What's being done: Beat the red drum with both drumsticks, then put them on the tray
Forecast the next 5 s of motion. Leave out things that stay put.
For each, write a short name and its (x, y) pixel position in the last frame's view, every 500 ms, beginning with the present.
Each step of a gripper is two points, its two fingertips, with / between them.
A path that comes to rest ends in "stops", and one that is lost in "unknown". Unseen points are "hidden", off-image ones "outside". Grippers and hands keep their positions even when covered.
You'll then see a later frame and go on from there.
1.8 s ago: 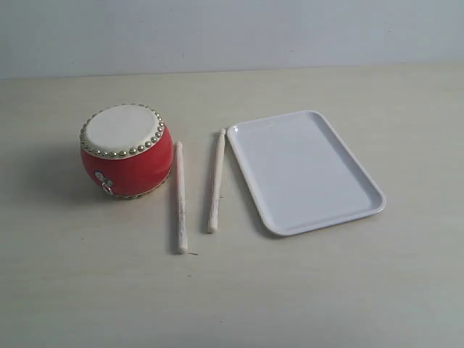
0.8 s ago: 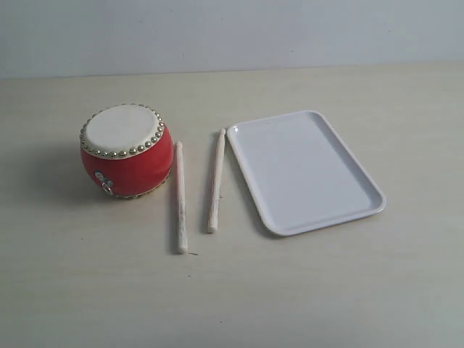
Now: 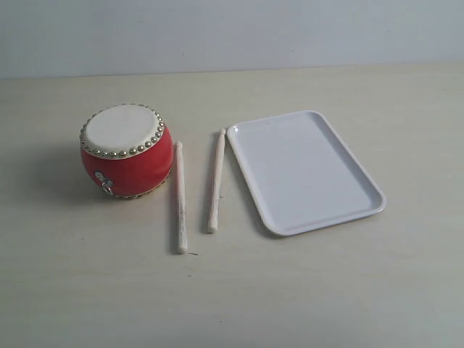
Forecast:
robot's right gripper: outside outside outside outside (452, 100)/(452, 100) (350, 170)/(350, 170) (246, 206)/(246, 206) (214, 195)/(214, 195) (210, 195)/(221, 193) (201, 201)/(229, 197) (201, 200)/(228, 197)

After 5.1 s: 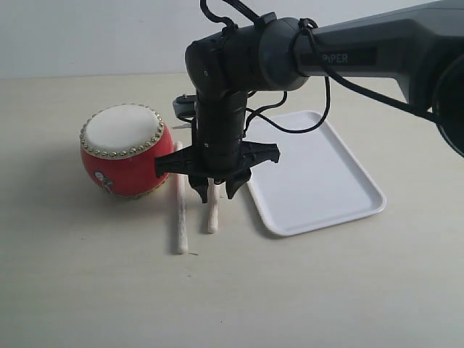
red drum: (127, 151) (127, 151) (127, 151) (127, 151) (127, 151) (127, 151) (106, 156) (102, 157) stops
wooden drumstick: (181, 197) (181, 197) (181, 197) (181, 197) (181, 197) (181, 197) (180, 191) (202, 153) (292, 101) (382, 48) (319, 7)
robot's right gripper: (201, 201)/(228, 197) (191, 209)/(216, 205) (170, 220)/(195, 214) (173, 226)/(197, 219) (168, 220)/(192, 213) (169, 226)/(193, 220) (177, 226)/(189, 223) (177, 175)/(190, 172) (212, 64)/(231, 63) (393, 96)/(410, 93) (311, 37)/(321, 38)

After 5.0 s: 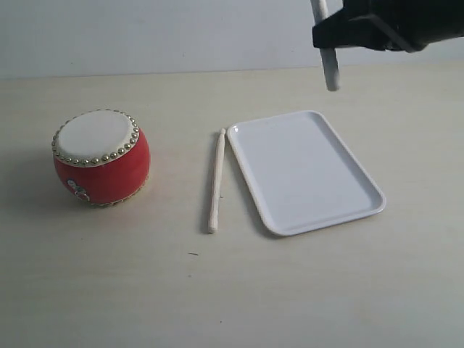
white tray: (304, 172) (304, 172) (304, 172) (304, 172) (304, 172) (304, 172) (304, 172) (304, 172) (304, 172) (309, 173) (332, 176)
wooden drumstick: (319, 7) (313, 0) (327, 4) (340, 9) (354, 13) (370, 17) (380, 21) (379, 25) (378, 25) (377, 26) (376, 32)
robot's left gripper: outside outside outside outside (48, 94)/(49, 94) (210, 143)/(212, 144) (212, 178)/(244, 185) (207, 184)/(238, 191) (203, 196)/(233, 200) (207, 205)/(237, 210) (213, 210)/(225, 212)
robot's right gripper: (311, 37)/(321, 38) (297, 15)/(306, 12) (294, 22)/(303, 19) (298, 25)/(307, 22) (375, 63)/(387, 61) (380, 65)/(393, 63) (380, 67)/(392, 65) (379, 71)/(391, 69) stops

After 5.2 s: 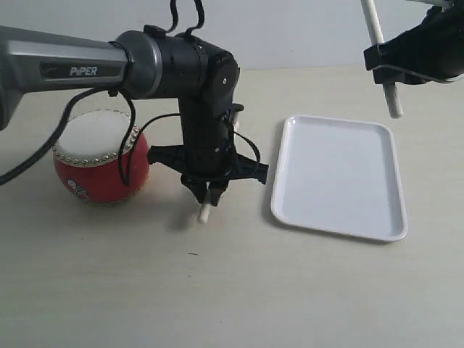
wooden drumstick: (376, 33) (339, 60) (270, 103) (205, 159) (188, 154) (170, 148) (178, 128) (172, 96) (155, 142) (138, 63) (154, 106)
wooden drumstick: (220, 170) (199, 129) (128, 150) (38, 170) (22, 169) (5, 168) (27, 169) (24, 163) (6, 127) (29, 195) (23, 161)
robot's left gripper: (210, 203)/(222, 205) (197, 152)/(211, 159) (90, 189)/(105, 196) outside/(5, 227) outside outside outside/(17, 223) outside outside (18, 258)/(33, 264) outside/(8, 249)
robot's right gripper: (374, 76)/(386, 74) (369, 104)/(380, 102) (272, 144)/(282, 138) (225, 186)/(233, 178) (209, 183)/(218, 175) (190, 171)/(199, 164) (193, 145)/(203, 138) (195, 130)/(206, 122) (181, 204)/(190, 197) (149, 58)/(162, 52) (179, 189)/(188, 182)

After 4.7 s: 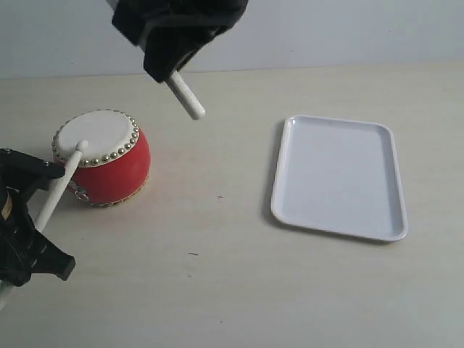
wooden drumstick: (139, 39) (166, 164) (162, 99) (162, 121) (158, 144) (204, 62) (313, 50) (370, 81) (363, 140) (382, 147) (377, 173)
wooden drumstick: (41, 223) (7, 107) (28, 170) hidden hidden hidden (39, 94) (41, 94) stops
robot's left gripper: (13, 270)/(28, 275) outside (11, 250)/(27, 255) outside/(8, 226) outside (5, 186)/(22, 189) (49, 174)/(63, 179) (51, 176)/(65, 181) stops
robot's right gripper: (152, 79)/(164, 72) (193, 235)/(201, 229) (167, 136)/(177, 129) (164, 139)/(175, 132) (185, 221)/(193, 214) (192, 34)/(204, 26) (340, 99)/(352, 94) (363, 124)/(375, 125) (344, 174)/(356, 176) (372, 175)/(383, 177) (369, 197)/(381, 199)

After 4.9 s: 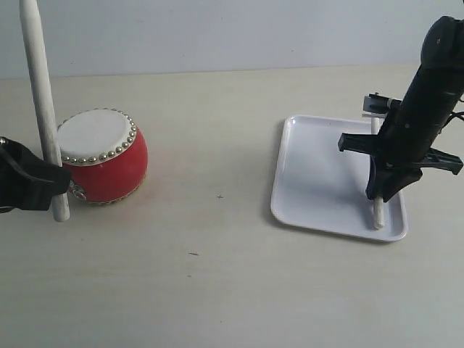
wooden drumstick: (42, 94) (41, 86) (41, 78) (58, 81) (84, 86) (94, 82) (96, 75) (94, 75) (102, 76) (156, 70) (253, 115)
robot's left gripper: (52, 176)/(66, 181) (52, 176)/(66, 181) (56, 163)/(70, 168) (80, 161)/(93, 166) (106, 178)/(116, 186) (115, 175)/(124, 185) (124, 166)/(134, 176) (129, 163)/(138, 173) (131, 164)/(142, 175) (94, 125)/(137, 151) (105, 134)/(106, 134)
robot's right gripper: (370, 195)/(381, 198) (369, 197)/(381, 199) (359, 173)/(385, 176) (243, 92)/(252, 93) (174, 99)/(180, 86) (104, 123)/(111, 96) (70, 136)/(80, 108) (60, 118)/(68, 103) (61, 106)/(69, 100) (152, 62)/(164, 62) (302, 95)/(312, 98)

